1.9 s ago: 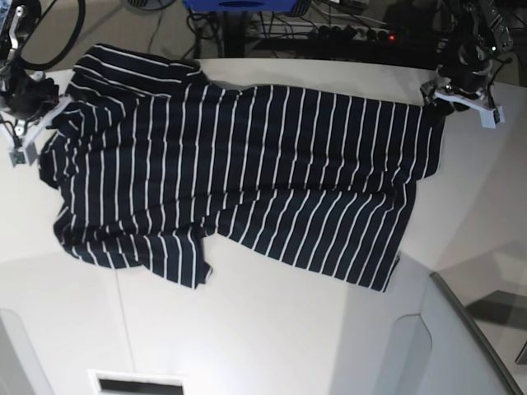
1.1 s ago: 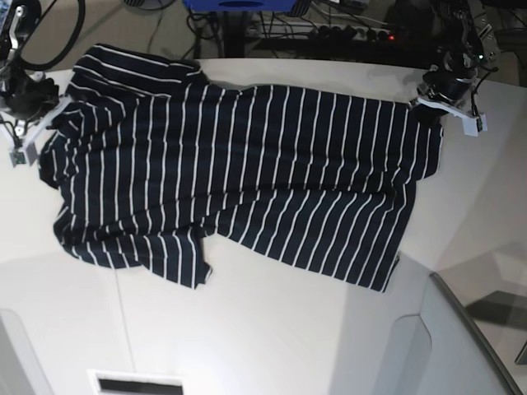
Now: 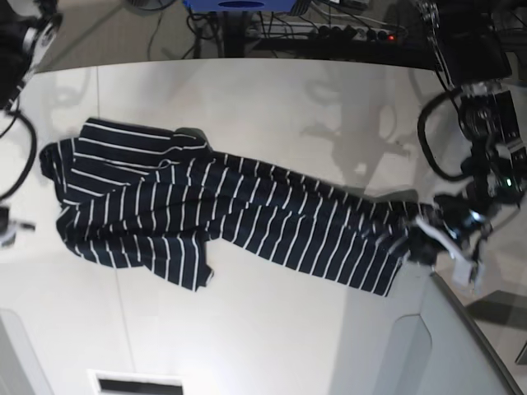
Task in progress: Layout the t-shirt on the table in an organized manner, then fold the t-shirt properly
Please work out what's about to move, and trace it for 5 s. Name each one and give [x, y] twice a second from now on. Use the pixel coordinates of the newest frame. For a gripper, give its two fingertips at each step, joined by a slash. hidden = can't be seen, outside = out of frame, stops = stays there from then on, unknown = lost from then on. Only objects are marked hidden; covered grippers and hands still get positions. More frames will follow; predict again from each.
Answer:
navy striped t-shirt: [221, 209] [224, 207] [224, 207] [224, 209] [226, 214] [224, 213] [212, 275] [203, 340] [216, 284] [219, 265] [218, 262]
robot's left gripper: [418, 259]/[417, 259] [414, 215]/[412, 214] [413, 214]/[412, 214] [413, 214]/[412, 214] [427, 223]/[426, 223] [414, 217]/[413, 217] [382, 301]/[381, 300] outside [387, 209]/[386, 209] [386, 193]/[385, 192] [387, 167]/[386, 166]
robot's right gripper: [17, 249]/[17, 249] [87, 185]/[68, 182] [97, 177]/[80, 173] [97, 173]/[97, 173] [43, 200]/[42, 200] [47, 195]/[46, 195] [47, 316]/[46, 316] outside [64, 205]/[63, 205] [61, 180]/[60, 181] [66, 158]/[65, 158]

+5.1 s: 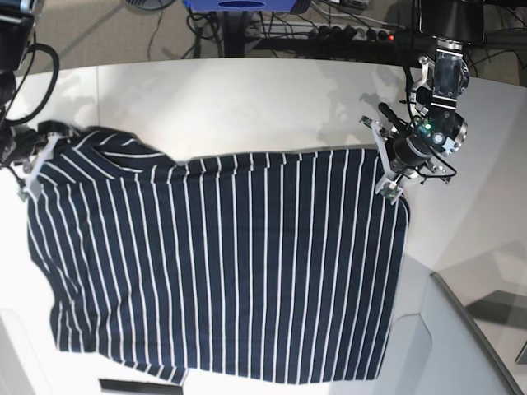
navy striped t-shirt: [217, 261] [219, 258] [219, 258] [219, 255] [216, 250] [212, 244] [207, 239] stops
robot's left gripper: [387, 167]/[386, 167] [469, 216]/[432, 200] [399, 201]/[398, 201] [392, 176]/[392, 176] [393, 161]/[392, 161] [394, 163]/[393, 163] [394, 166]/[394, 166] [416, 196]/[415, 196] [459, 163]/[458, 163] [461, 161]/[461, 161] [464, 162]/[463, 162]
robot's right gripper: [69, 152]/[59, 154] [41, 191]/[13, 194] [68, 214]/[67, 214] [57, 183]/[57, 183] [52, 169]/[52, 169] [39, 152]/[39, 152] [38, 160]/[38, 160] [51, 134]/[17, 126] [27, 146]/outside [27, 160]/[3, 145] [52, 145]/[33, 135]

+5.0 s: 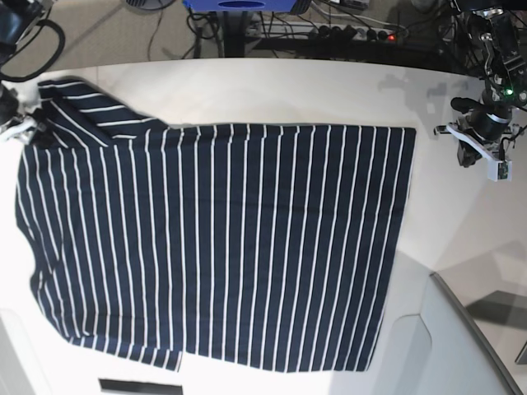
navy striped t-shirt: [210, 238] [210, 238] [210, 238] [210, 235] [210, 221] [211, 207] [212, 209] [212, 239] [208, 246] [207, 251] [207, 254]
robot's left gripper: [464, 162]/[463, 162] [470, 162]/[457, 162] [460, 128]/[434, 130] [438, 126]/[409, 133] [391, 145]/[383, 146] [401, 135]/[401, 135] [408, 141]/[407, 141] [401, 203]/[400, 203] [391, 227]/[390, 227] [390, 254]/[389, 254] [381, 259]/[380, 259]
robot's right gripper: [52, 145]/[33, 135] [66, 131]/[44, 124] [66, 132]/[65, 131] [66, 131]/[65, 131] [66, 131]/[65, 131] [56, 113]/[55, 112] [47, 142]/[46, 142] [48, 192]/[47, 192] [57, 233]/[56, 233] [61, 248]/[60, 247] [56, 262]/[56, 262]

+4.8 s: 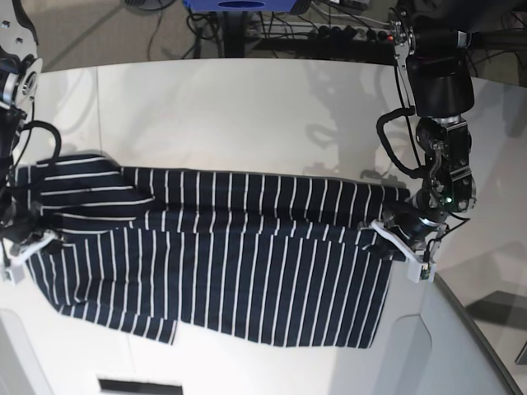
navy striped t-shirt: [207, 253] [208, 255] [209, 255] [210, 255] [210, 255] [210, 255] [209, 255] [216, 225] [221, 202] [225, 183] [226, 180]
robot's left gripper: [380, 253]/[379, 253] [393, 264]/[383, 264] [457, 227]/[414, 234] [440, 168]/[402, 179] [426, 164]/[391, 178] [410, 191]/[379, 211] [378, 208]/[377, 209] [399, 176]/[398, 177] [404, 131]/[403, 131] [412, 123]/[411, 123] [482, 114]/[445, 131]
robot's right gripper: [60, 254]/[60, 254] [44, 268]/[24, 258] [17, 206]/outside [33, 195]/[22, 175] [25, 202]/[20, 189] [28, 192]/[27, 190] [32, 195]/[31, 194] [17, 182]/[16, 180] [21, 145]/[20, 143] [24, 139]/[20, 136] [19, 138]/outside

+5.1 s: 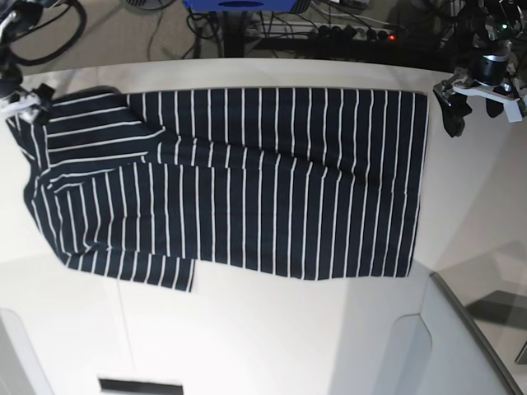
robot's left gripper: [490, 114]/[453, 131] [492, 110]/[456, 128] [486, 100]/[451, 119] [487, 102]/[452, 121] [487, 102]/[453, 121] [487, 102]/[453, 121] [489, 114]/[454, 131] [411, 164]/[411, 164] [399, 140]/[399, 140] [425, 124]/[424, 124] [424, 181]/[424, 181]
robot's right gripper: [40, 129]/[14, 112] [57, 118]/[40, 105] [49, 117]/[49, 117] [70, 166]/[69, 166] [85, 236]/[84, 236] [102, 267]/[102, 267] [78, 269]/[56, 259] [63, 180]/[63, 180] [60, 154]/[60, 153] [55, 140]/[55, 140] [28, 226]/[24, 224]

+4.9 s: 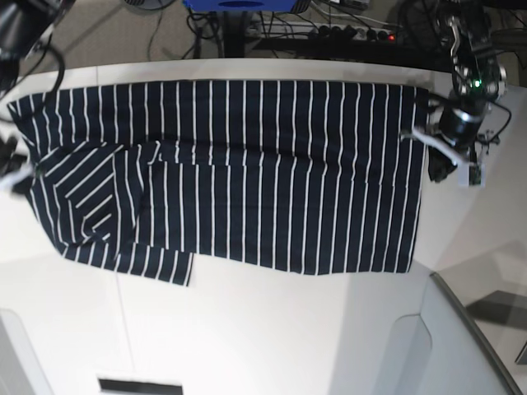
robot's left gripper: [435, 167]/[435, 167] [413, 170]/[412, 170] [431, 155]/[431, 155] [391, 168]/[391, 168] [379, 132]/[379, 132] [386, 117]/[386, 117] [393, 109]/[393, 109] [408, 103]/[408, 103] [417, 92]/[416, 92] [431, 108]/[430, 108] [444, 107]/[444, 107]
robot's right gripper: [34, 185]/[33, 185] [66, 264]/[41, 252] [59, 245]/[32, 232] [65, 177]/[65, 177] [63, 147]/[63, 147] [65, 119]/[64, 119] [40, 165]/[40, 164] [27, 236]/[5, 224] [46, 231]/[22, 222] [60, 226]/[39, 219] [52, 236]/[51, 236]

